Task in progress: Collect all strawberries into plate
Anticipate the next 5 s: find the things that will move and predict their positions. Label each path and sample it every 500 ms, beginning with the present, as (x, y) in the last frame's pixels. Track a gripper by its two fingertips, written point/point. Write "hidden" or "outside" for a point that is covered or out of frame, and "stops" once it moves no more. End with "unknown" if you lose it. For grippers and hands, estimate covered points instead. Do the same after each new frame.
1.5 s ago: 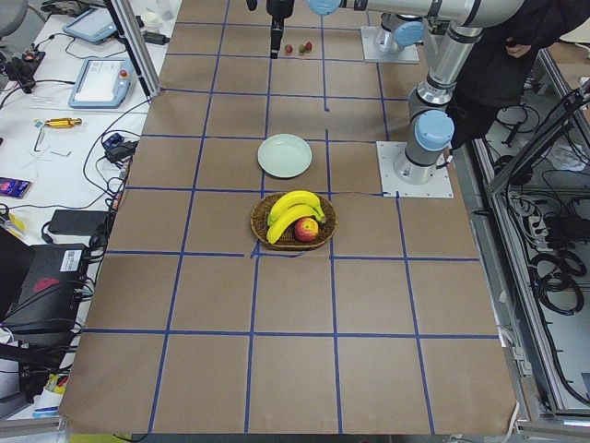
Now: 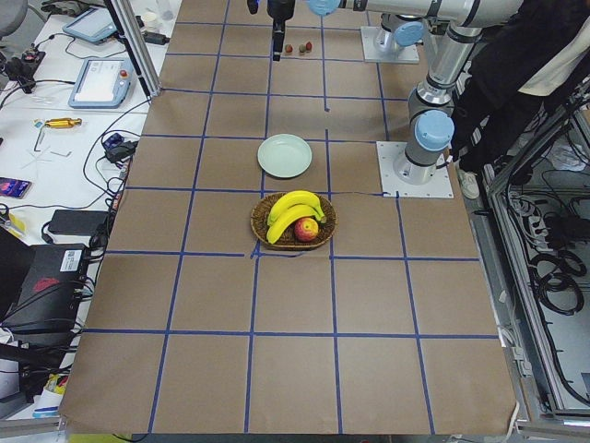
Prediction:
red strawberry: (289, 48) (289, 48) (289, 48) (289, 48) (289, 48) (289, 48) (289, 48) (289, 48) (289, 48) (281, 51) (275, 58)
robot's right gripper: outside outside (276, 6)/outside (282, 34)/(282, 22) (292, 50)/(291, 38) (290, 52)/(290, 40) (290, 55)/(290, 44) (289, 56)/(289, 46) (289, 54)/(289, 50) (282, 51)/(282, 47) (274, 64)/(274, 60)

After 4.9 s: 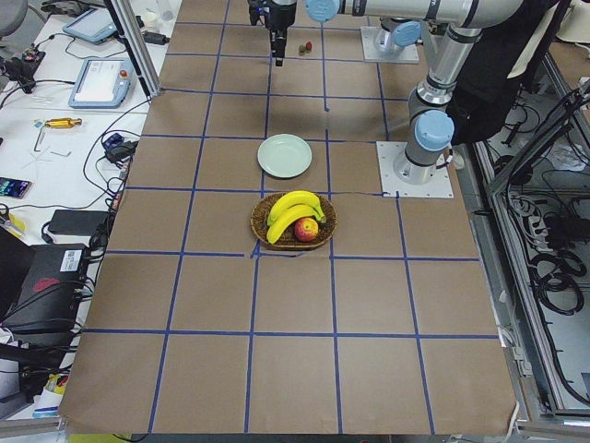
red strawberry: (275, 54) (276, 70) (277, 86) (278, 99) (278, 103) stops
red strawberry with green top: (302, 49) (302, 49) (302, 49) (302, 49) (302, 49) (302, 49) (302, 49) (302, 49) (302, 49) (302, 50) (296, 60)
robot's right gripper: (275, 59)/(276, 55) (275, 85)/(276, 81) (280, 102)/(281, 98) (279, 98)/(281, 88) (281, 61)/(282, 48) (294, 46)/(292, 34) (303, 49)/(300, 38) (305, 55)/(302, 44) (306, 57)/(303, 47) (306, 57)/(304, 50) (300, 54)/(299, 50)

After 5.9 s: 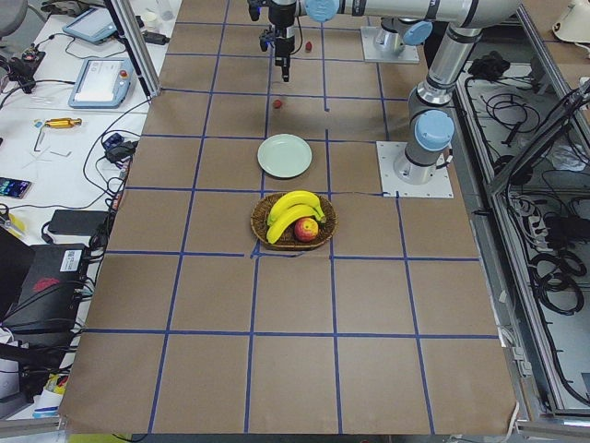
red strawberry with green top: (286, 78) (290, 90) (295, 102) (299, 108) (302, 109) stops
robot's right gripper: (287, 84)/(287, 80) (294, 104)/(294, 99) (300, 110)/(301, 105) (296, 102)/(298, 89) (295, 62)/(296, 47) (300, 35)/(298, 22) (310, 39)/(308, 27) (313, 50)/(310, 38) (311, 53)/(308, 41) (311, 52)/(310, 47) (304, 50)/(303, 46)

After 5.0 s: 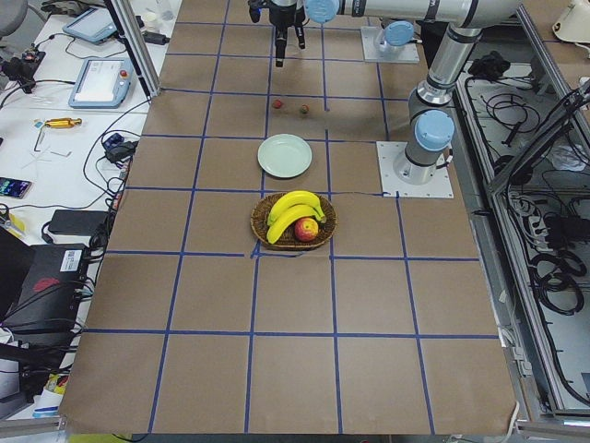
red strawberry: (302, 45) (293, 63) (288, 85) (290, 93) (292, 101) (294, 107) stops
robot's left gripper: (279, 68)/(279, 51) (279, 68)/(279, 51) (279, 68)/(280, 51) (280, 68)/(280, 51) (280, 68)/(280, 51) (280, 68)/(280, 52) (280, 69)/(280, 53) (280, 72)/(281, 55) (289, 83)/(290, 67) (301, 95)/(301, 81) (301, 107)/(304, 93)
robot's right gripper: (303, 50)/(303, 46) (294, 67)/(294, 63) (289, 94)/(290, 89) (293, 101)/(294, 96) (293, 100)/(295, 87) (286, 52)/(288, 39) outside outside outside stops

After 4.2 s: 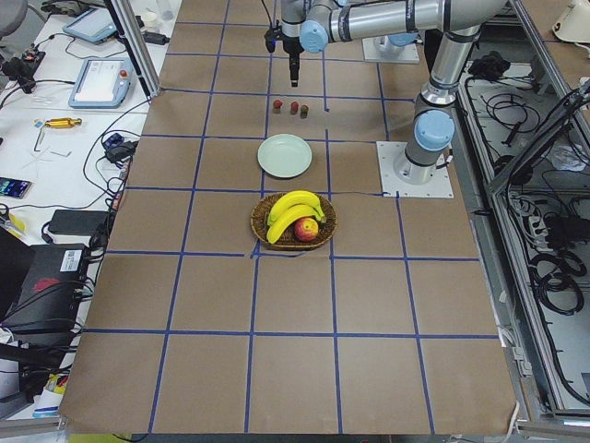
red strawberry with green top: (304, 109) (304, 109) (304, 109) (304, 109) (304, 109) (302, 112) (299, 118) (296, 123) (293, 134) (290, 151) (289, 159)
robot's left gripper: (295, 88)/(295, 72) (302, 101)/(302, 86) (301, 109)/(304, 96) (301, 113)/(305, 101) (306, 116)/(309, 106) (306, 115)/(308, 110) (303, 113)/(305, 108) (299, 122)/(301, 116) (297, 142)/(299, 136) (293, 149)/(296, 142) (285, 134)/(288, 120)

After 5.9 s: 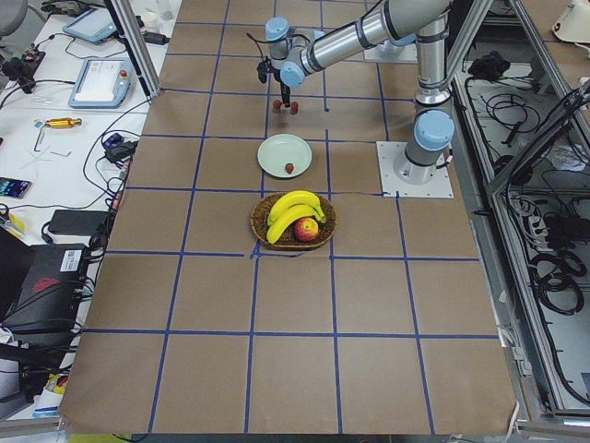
red strawberry: (294, 107) (294, 106) (295, 106) (295, 109) (297, 124) (299, 140) (301, 154) stops
robot's left gripper: (288, 108)/(288, 95) (292, 112)/(291, 101) (296, 112)/(295, 107) (293, 112)/(294, 107) (289, 139)/(291, 133) (292, 154)/(294, 146) (279, 138)/(282, 122) (273, 113)/(274, 97) (277, 111)/(276, 96) (278, 109)/(278, 101) (278, 112)/(278, 107)

